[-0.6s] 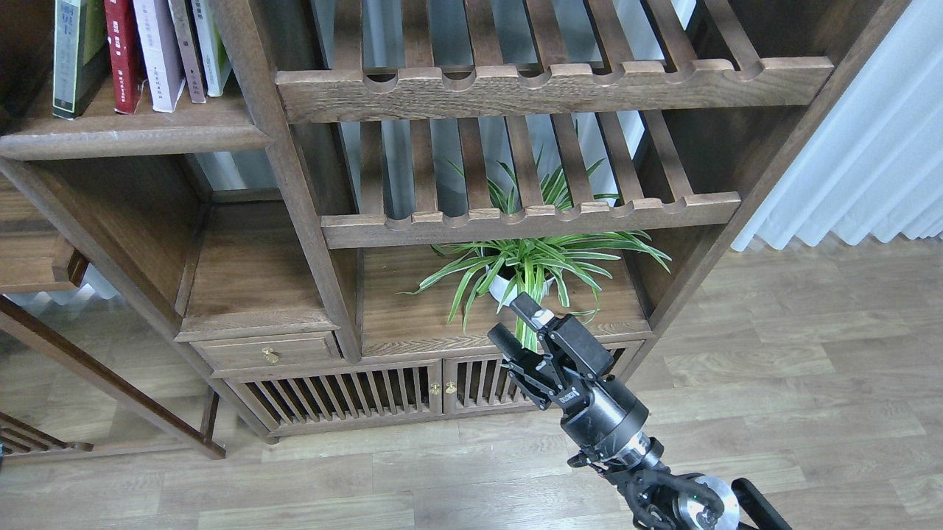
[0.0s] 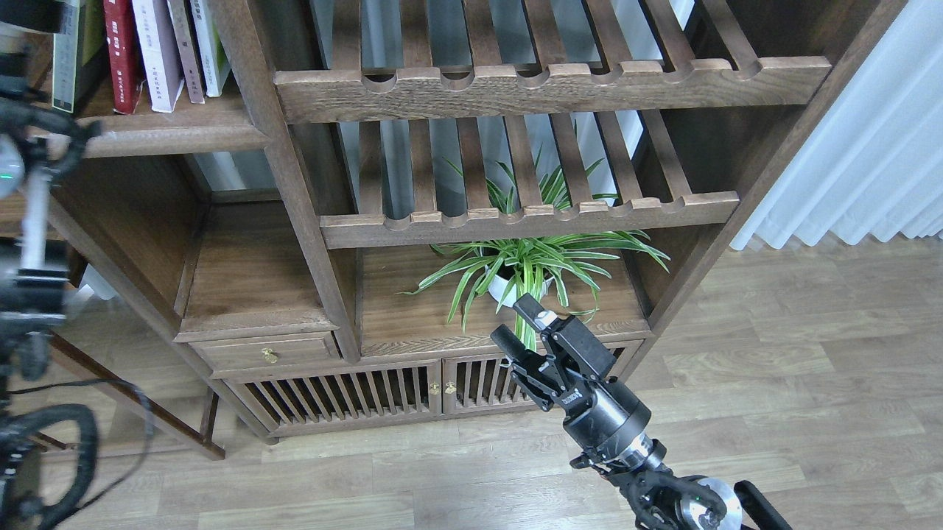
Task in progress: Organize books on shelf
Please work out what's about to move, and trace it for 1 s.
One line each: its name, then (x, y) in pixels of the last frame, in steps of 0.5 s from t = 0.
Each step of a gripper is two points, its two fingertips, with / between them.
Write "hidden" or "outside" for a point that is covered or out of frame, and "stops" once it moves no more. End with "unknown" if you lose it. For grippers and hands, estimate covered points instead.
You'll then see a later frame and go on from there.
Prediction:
robot's left gripper: outside outside (435, 80)/(487, 154)
robot's right gripper: (525, 293)/(476, 334) (523, 285)/(472, 329) (507, 264)/(455, 314)

